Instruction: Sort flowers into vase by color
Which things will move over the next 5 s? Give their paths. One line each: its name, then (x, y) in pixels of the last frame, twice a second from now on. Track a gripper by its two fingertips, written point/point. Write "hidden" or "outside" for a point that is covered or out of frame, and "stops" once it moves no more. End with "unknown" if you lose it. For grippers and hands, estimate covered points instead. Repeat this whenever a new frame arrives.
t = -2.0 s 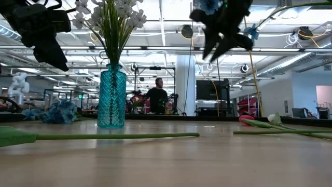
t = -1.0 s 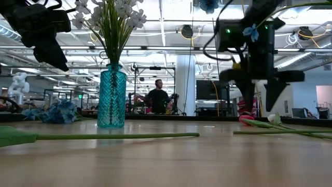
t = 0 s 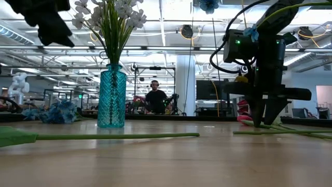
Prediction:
red tulip: (279, 128) (271, 127) (266, 103) (277, 75) (292, 48) (307, 21) hidden hidden hidden hidden hidden
green tulip stem with leaf: (283, 132) (283, 132) (294, 118) (291, 118) (284, 122) (276, 126) stops
blue flower sprig: (262, 17) (262, 17) (262, 17) (262, 17) (262, 17) (262, 17) (262, 17) (265, 16) (270, 16) stops
robot's left gripper: (74, 46)/(72, 35) (73, 37)/(70, 24) (72, 38)/(69, 24) (72, 38)/(69, 25) (71, 39)/(69, 27) (71, 40)/(68, 27) (71, 40)/(68, 27) stops
robot's right gripper: (257, 129)/(265, 130) (264, 135)/(266, 134) (258, 106)/(258, 106) (238, 51)/(238, 51) (242, 21)/(242, 21) outside outside outside outside outside outside

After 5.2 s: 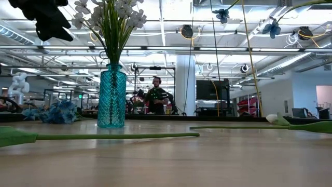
blue flower sprig: (274, 16) (281, 16) (280, 16) (296, 13) hidden hidden hidden hidden hidden hidden hidden
robot's left gripper: (73, 40)/(70, 29) (73, 40)/(70, 29) (73, 40)/(70, 29) (73, 41)/(71, 29) (74, 41)/(71, 30) (68, 54)/(68, 48) (66, 56)/(50, 58) (51, 81)/(33, 81) (57, 83)/(44, 84) (78, 46)/(69, 49) (81, 43)/(86, 45)
robot's right gripper: outside outside outside (322, 16)/(321, 18) (285, 36)/(285, 36) (264, 36)/(264, 36) (257, 39)/(257, 40) (253, 47)/(253, 47) (251, 51)/(251, 51) stops

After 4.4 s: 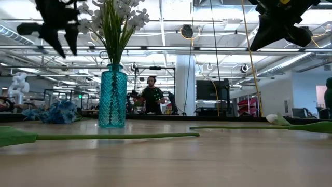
blue flower bunch: (57, 113) (57, 113) (57, 113) (57, 113) (53, 113) (73, 90) (110, 49) (143, 8) (173, 5) (177, 5) (181, 5)
robot's left gripper: (75, 54)/(65, 57) (86, 39)/(88, 41) (77, 75)/(84, 75) (69, 100)/(78, 100) (64, 117)/(75, 117) (74, 118)/(75, 118) (119, 46)/(120, 46) outside outside outside outside
robot's right gripper: (251, 51)/(252, 51) (251, 51)/(252, 51) (251, 51)/(252, 51) (252, 51)/(252, 51) (255, 52)/(255, 52) (252, 51)/(252, 51) (246, 51)/(246, 51) (235, 37)/(235, 37) outside (215, 0)/outside (202, 4)/outside

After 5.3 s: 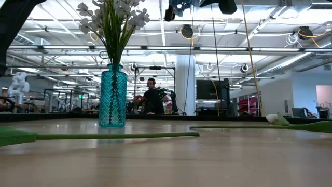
blue flower bunch: (184, 5) (183, 4) (218, 8) (256, 7) (269, 9) hidden hidden hidden hidden (317, 2) (318, 2)
robot's left gripper: outside outside outside outside (113, 20)/(115, 15) (102, 15)/(104, 8) (100, 20)/(101, 12) (93, 20)/(95, 12) (85, 20)/(87, 12) stops
robot's right gripper: (200, 6)/(197, 0) (204, 10)/(203, 10) (230, 27)/(230, 27) (258, 11)/(258, 11) outside outside outside outside outside outside outside

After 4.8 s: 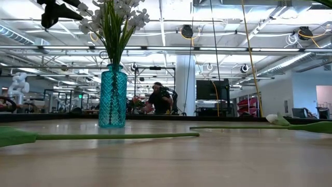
blue flower bunch: (317, 2) (319, 3) (318, 4) (309, 8) (299, 10) (294, 7) (291, 9) (290, 12) stops
robot's left gripper: (85, 20)/(87, 11) (85, 20)/(87, 11) (85, 20)/(87, 11) (85, 20)/(88, 12) (86, 22)/(88, 14) (86, 22)/(88, 14) (86, 22)/(88, 14) (86, 22)/(88, 14) (83, 27)/(85, 19) (79, 32)/(81, 26) (85, 24)/(86, 17)
robot's right gripper: outside outside outside outside outside outside outside outside (229, 0)/(229, 0) (243, 59)/(243, 59) (270, 80)/(275, 80)

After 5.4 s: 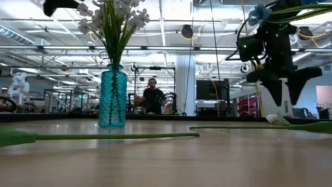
white tulip: (293, 124) (293, 124) (281, 121) (245, 93) (206, 53) (186, 38) (148, 32) (140, 30) (127, 31) (119, 44) (118, 51)
robot's left gripper: (84, 8)/(85, 1) (57, 33)/(63, 27) (54, 56)/(60, 49) (69, 70)/(71, 63) (79, 73)/(77, 68) (93, 61)/(90, 57) (97, 57)/(94, 53) (99, 55)/(96, 51) (99, 55)/(96, 51) (99, 55)/(96, 51) (103, 51)/(100, 47)
robot's right gripper: (280, 105)/(294, 105) (274, 115)/(286, 113) (279, 131)/(285, 130) (221, 83)/(221, 83) (204, 26)/(204, 27) outside outside outside outside outside (125, 6)/(125, 6)

